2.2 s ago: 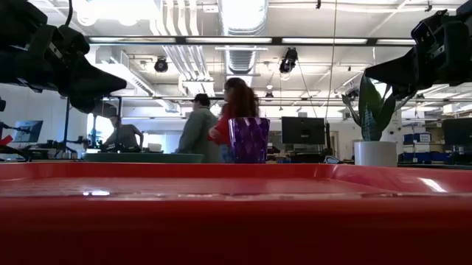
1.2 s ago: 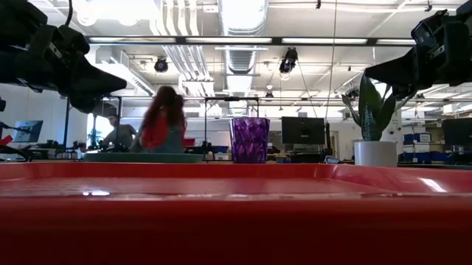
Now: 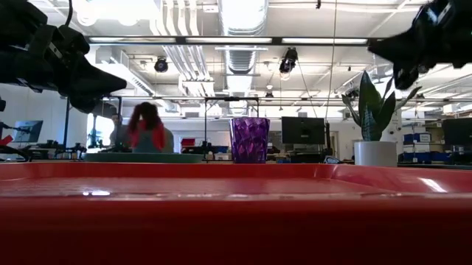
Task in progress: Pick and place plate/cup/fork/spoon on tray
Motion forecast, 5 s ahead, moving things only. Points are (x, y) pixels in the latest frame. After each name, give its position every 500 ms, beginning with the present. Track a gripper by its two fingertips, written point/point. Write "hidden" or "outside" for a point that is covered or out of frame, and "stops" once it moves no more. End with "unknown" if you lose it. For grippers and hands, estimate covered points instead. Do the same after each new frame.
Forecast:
robot's right gripper: (357, 54)/(357, 55) (352, 65)/(352, 65) (345, 88)/(345, 88) (345, 96)/(345, 96) (330, 62)/(330, 62) (291, 82)/(291, 86) (325, 129)/(323, 131) (383, 101)/(382, 106) outside outside outside

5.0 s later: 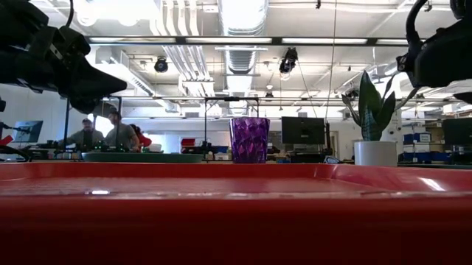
fork with pink handle: hidden hidden hidden (357, 24) (359, 61) (363, 121) (367, 171) (374, 177) (379, 182) (375, 181) (375, 181)
robot's right gripper: outside outside outside outside (319, 99)/(320, 99) (318, 148)/(320, 148) (312, 156)/(313, 156) (324, 181)/(325, 181) (307, 178)/(321, 181) (276, 117)/(294, 123) (322, 74)/(336, 77)

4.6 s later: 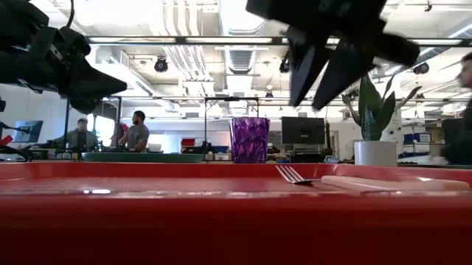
robot's right gripper: (287, 103)/(303, 107) (326, 78)/(340, 81) (354, 127)/(372, 125) (344, 145)/(363, 146) (348, 168)/(367, 170) (340, 175)/(360, 177) (353, 179)/(358, 179) (326, 114)/(329, 115) outside outside (326, 97)/(333, 99)

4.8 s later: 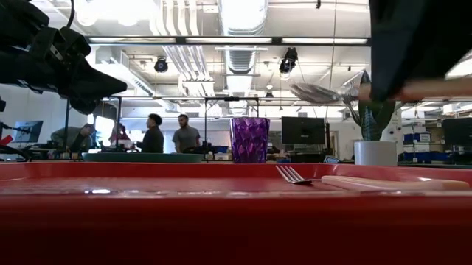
spoon with beige handle: (387, 91) (347, 120) (307, 149) (299, 164) (297, 175) (296, 184) stops
robot's left gripper: (122, 89)/(122, 89) (122, 89)/(122, 89) (122, 89)/(122, 89) (122, 89)/(122, 89) (122, 90)/(122, 90) (122, 91)/(122, 91) (122, 91)/(122, 91) (122, 91)/(122, 91) (122, 91)/(122, 91) (122, 91)/(122, 91) (126, 78)/(126, 78)
robot's right gripper: (371, 96)/(378, 98) (279, 108)/(284, 110) (273, 139)/(278, 139) (271, 176)/(276, 176) (283, 182)/(287, 182) (270, 182)/(275, 183) (264, 176)/(278, 180) (255, 140)/(272, 147) (260, 28)/(271, 39) outside outside

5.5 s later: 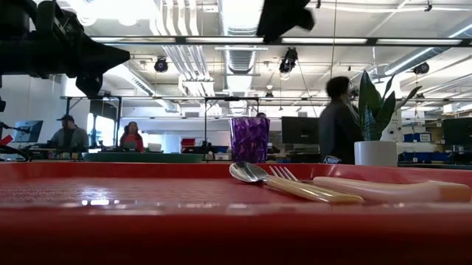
robot's left gripper: (127, 57)/(127, 57) (127, 62)/(127, 62) (127, 65)/(127, 65) (127, 70)/(127, 70) (128, 101)/(128, 100) (127, 128)/(126, 127) (143, 140)/(144, 143) (145, 155)/(146, 157) (159, 125)/(162, 119) (141, 143)/(143, 141) (132, 150)/(134, 148)
robot's right gripper: (251, 36)/(256, 42) (229, 92)/(236, 98) (240, 92)/(245, 96) (238, 108)/(242, 110) outside/(209, 17) outside outside stops

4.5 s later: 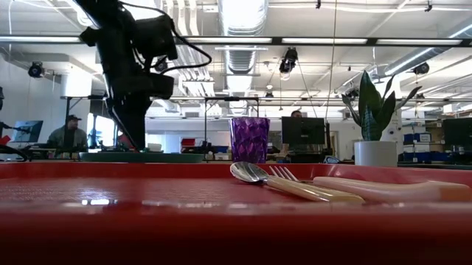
dark green plate: (142, 159) (142, 159) (142, 159) (139, 149) (134, 106) (94, 79) (63, 77) (85, 92) (91, 100) (91, 119) (91, 146)
robot's left gripper: (141, 143)/(143, 141) (132, 150)/(134, 148) (122, 160)/(122, 160) (148, 137)/(148, 137) (143, 70)/(143, 70) (131, 2)/(131, 2) outside outside (119, 71)/(119, 70) (95, 188)/(96, 188) (143, 149)/(163, 126)

